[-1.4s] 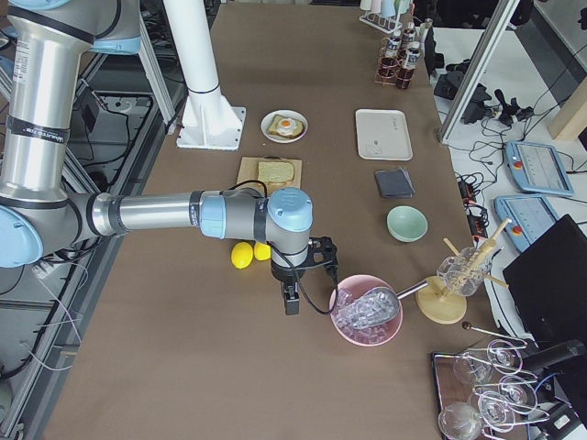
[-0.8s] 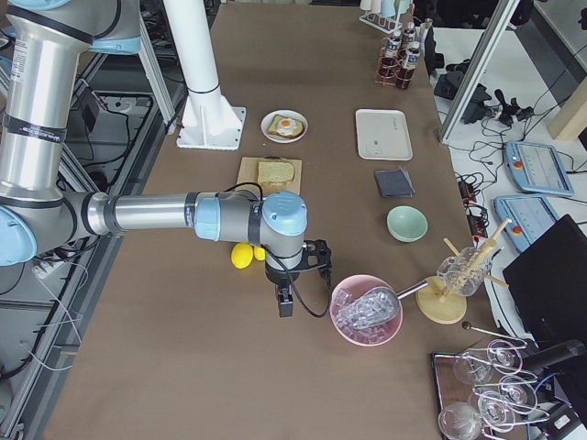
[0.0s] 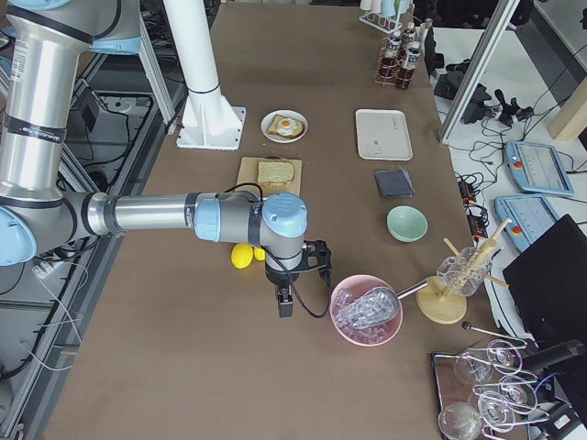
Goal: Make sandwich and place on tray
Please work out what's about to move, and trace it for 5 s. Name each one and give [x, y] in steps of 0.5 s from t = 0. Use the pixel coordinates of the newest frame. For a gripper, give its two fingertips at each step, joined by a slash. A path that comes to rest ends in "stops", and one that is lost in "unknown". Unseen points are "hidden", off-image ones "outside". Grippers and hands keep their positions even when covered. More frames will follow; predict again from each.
robot's right gripper: [280, 281]/[284, 313] [278, 280]/[282, 312] [280, 277]/[283, 309] [282, 269]/[286, 301] [289, 243]/[292, 274] [296, 207]/[299, 235] [299, 174]/[299, 198] [289, 160]/[290, 178] [279, 165]/[279, 178] [278, 174]/[278, 186] [278, 178]/[278, 186]

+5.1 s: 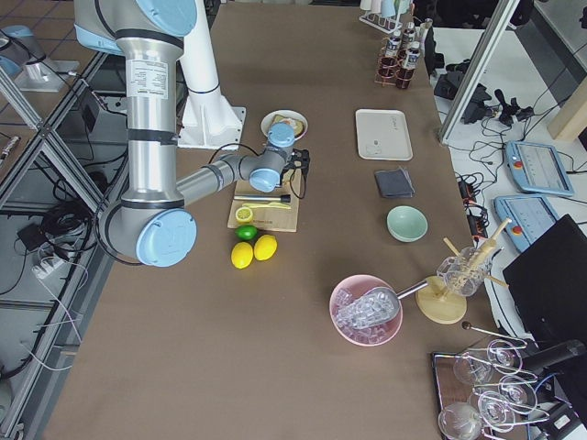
plain bread slice: [276, 171] [276, 171] [276, 171] hidden hidden hidden hidden [284, 120] stops
robot's right gripper: [278, 178]/[278, 185] [278, 178]/[277, 186] [277, 181]/[277, 182] [281, 166]/[281, 167] [292, 135]/[292, 136] [292, 116]/[292, 117] [292, 112]/[291, 112] [289, 118]/[288, 118] [284, 123]/[284, 124] [283, 122]/[281, 128] [296, 118]/[288, 138]

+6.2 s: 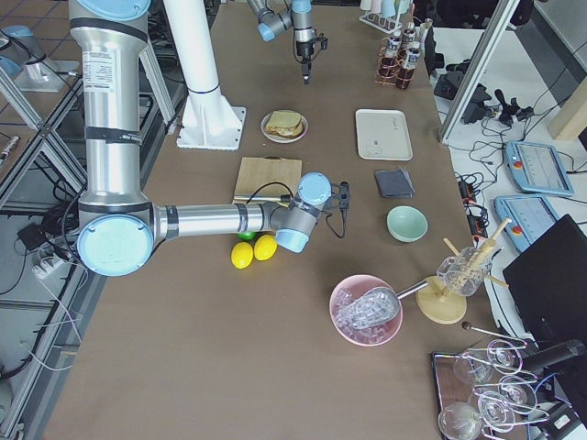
plain bread slice: [284, 120] [284, 120] [284, 120] [284, 120] [284, 120] [284, 120] [286, 120] [288, 119] [293, 118] [317, 111] [340, 105]
round white plate: [284, 126] [284, 126] [284, 126] [284, 126] [284, 126] [284, 126] [286, 126] [287, 126] [292, 125] [316, 118] [340, 111]
bread slice with fried egg: [285, 126] [285, 126] [285, 126] [285, 126] [285, 126] [285, 126] [287, 126] [288, 126] [293, 125] [317, 118] [341, 111]
robot's left gripper: [308, 80]/[306, 86] [299, 92]/[296, 97] [297, 99]/[294, 105] [294, 101]/[291, 108] [291, 106]/[289, 112] [288, 111]/[286, 116] [288, 114]/[287, 115] [288, 114]/[288, 114] [290, 111]/[290, 112] [304, 104]/[304, 105] [333, 101]/[334, 101]
robot's right gripper: [314, 190]/[314, 215] [312, 221]/[315, 248] [310, 252]/[316, 281] [311, 277]/[320, 306] [309, 280]/[319, 310] [308, 281]/[318, 310] [307, 281]/[317, 311] [306, 281]/[315, 311] stops

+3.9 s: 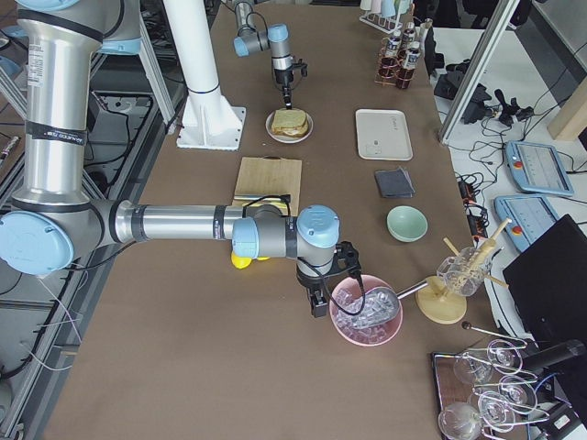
plain bread slice: [290, 119] [313, 112] [337, 105] [356, 110] [375, 117] [384, 121] stops
round white plate: [289, 126] [313, 119] [337, 112] [356, 117] [375, 123] [384, 127] stops
bread slice with fried egg: [290, 126] [314, 119] [338, 112] [357, 117] [376, 123] [385, 128] stops
robot's left gripper: [289, 112]/[289, 112] [302, 106]/[302, 106] [328, 100]/[328, 100] [362, 105]/[363, 105] [375, 111]/[375, 111] [374, 116]/[374, 116] [372, 117]/[374, 119] [369, 103]/[373, 107] [356, 67]/[357, 73] [346, 31]/[343, 38] [331, 0]/[326, 7]
robot's right gripper: [306, 281]/[315, 312] [305, 281]/[314, 312] [303, 281]/[312, 311] [302, 278]/[311, 309] [303, 278]/[312, 308] [303, 277]/[312, 308] [303, 277]/[313, 307] [305, 275]/[315, 306] [315, 270]/[325, 300] [318, 268]/[328, 298] [319, 267]/[329, 297]

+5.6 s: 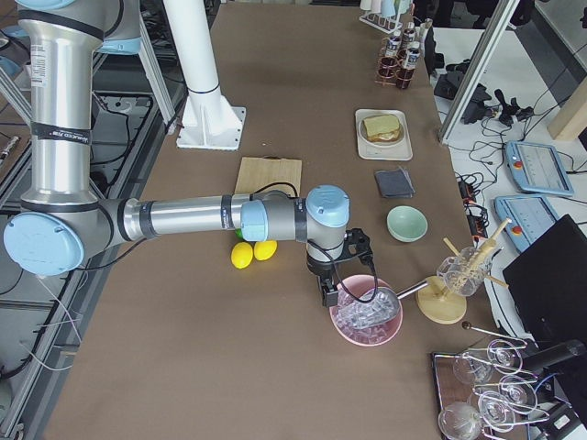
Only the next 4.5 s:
robot's right gripper: [316, 274]/[326, 304] [309, 286]/[318, 316] [300, 286]/[307, 317] [296, 287]/[303, 318] [295, 287]/[302, 318] [295, 283]/[302, 315] stops

